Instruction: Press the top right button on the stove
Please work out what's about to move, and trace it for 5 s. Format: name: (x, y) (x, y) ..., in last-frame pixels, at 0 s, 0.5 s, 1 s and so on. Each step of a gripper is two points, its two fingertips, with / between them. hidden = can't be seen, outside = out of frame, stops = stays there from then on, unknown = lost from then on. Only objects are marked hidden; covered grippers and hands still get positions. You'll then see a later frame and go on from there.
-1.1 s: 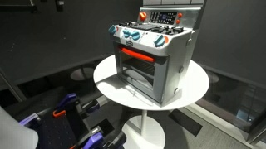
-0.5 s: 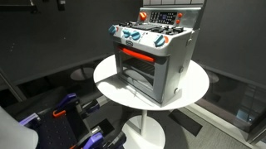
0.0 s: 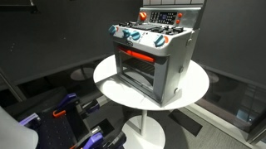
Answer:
black robot gripper: outside outside outside outside outside outside (153, 5)/(164, 7) (162, 9)/(173, 11) (171, 14)/(183, 15) (176, 16)/(188, 18) (176, 16)/(188, 18)

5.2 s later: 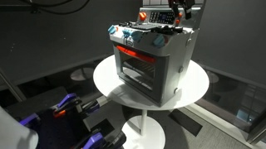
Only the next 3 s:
black robot gripper: (177, 17)/(188, 19) (177, 17)/(189, 19) (178, 17)/(190, 19) (173, 18)/(185, 20) (167, 20)/(180, 21) (153, 21)/(168, 22) (143, 21)/(159, 20)

